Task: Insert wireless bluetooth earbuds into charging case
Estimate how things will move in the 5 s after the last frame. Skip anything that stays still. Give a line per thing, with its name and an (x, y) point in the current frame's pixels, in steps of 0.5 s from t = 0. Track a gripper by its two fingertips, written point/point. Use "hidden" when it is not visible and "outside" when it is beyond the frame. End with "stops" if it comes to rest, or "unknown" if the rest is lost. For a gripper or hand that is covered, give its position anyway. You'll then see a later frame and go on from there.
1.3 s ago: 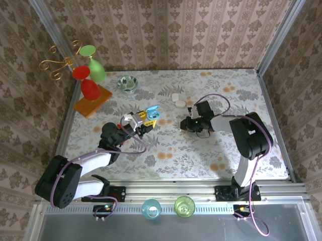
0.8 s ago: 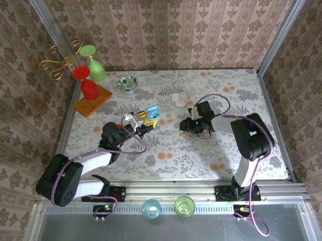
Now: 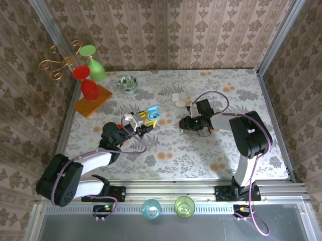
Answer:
small white earbud: (181, 131) (180, 133) (180, 134) (179, 136) (178, 138) (177, 127) (167, 116) (161, 116) (160, 116) hidden hidden
robot's right gripper: (179, 125)/(183, 126) (179, 128)/(181, 129) (179, 129)/(181, 129) (177, 131)/(180, 131) (178, 133)/(179, 133) (178, 122)/(179, 121) (167, 112)/(169, 111) (161, 113)/(163, 112) (161, 113)/(162, 112) (160, 114)/(162, 112) (158, 115)/(162, 112)

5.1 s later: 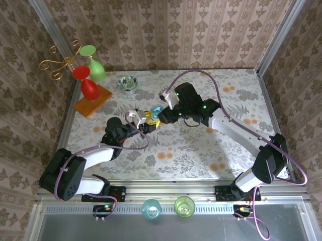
light blue charging case: (157, 113) (157, 115) (156, 115) (155, 111) (155, 108) (164, 110) (173, 113) (179, 118) (184, 121) stops
robot's left gripper: (156, 114)/(159, 119) (156, 115)/(159, 121) (155, 114)/(158, 120) (153, 111)/(157, 116) (153, 106)/(157, 111) (150, 105)/(160, 119) (147, 114)/(158, 130) (146, 119)/(157, 135) (119, 110)/(137, 118) (92, 120)/(111, 121) (98, 113)/(115, 113)
robot's right gripper: (158, 115)/(162, 111) (157, 109)/(168, 102) (155, 108)/(166, 103) (160, 105)/(166, 108) (154, 108)/(154, 110) (158, 107)/(159, 109) (174, 110)/(176, 111) (178, 120)/(181, 122) (189, 106)/(205, 109) (221, 113)/(239, 115) (217, 111)/(234, 112)

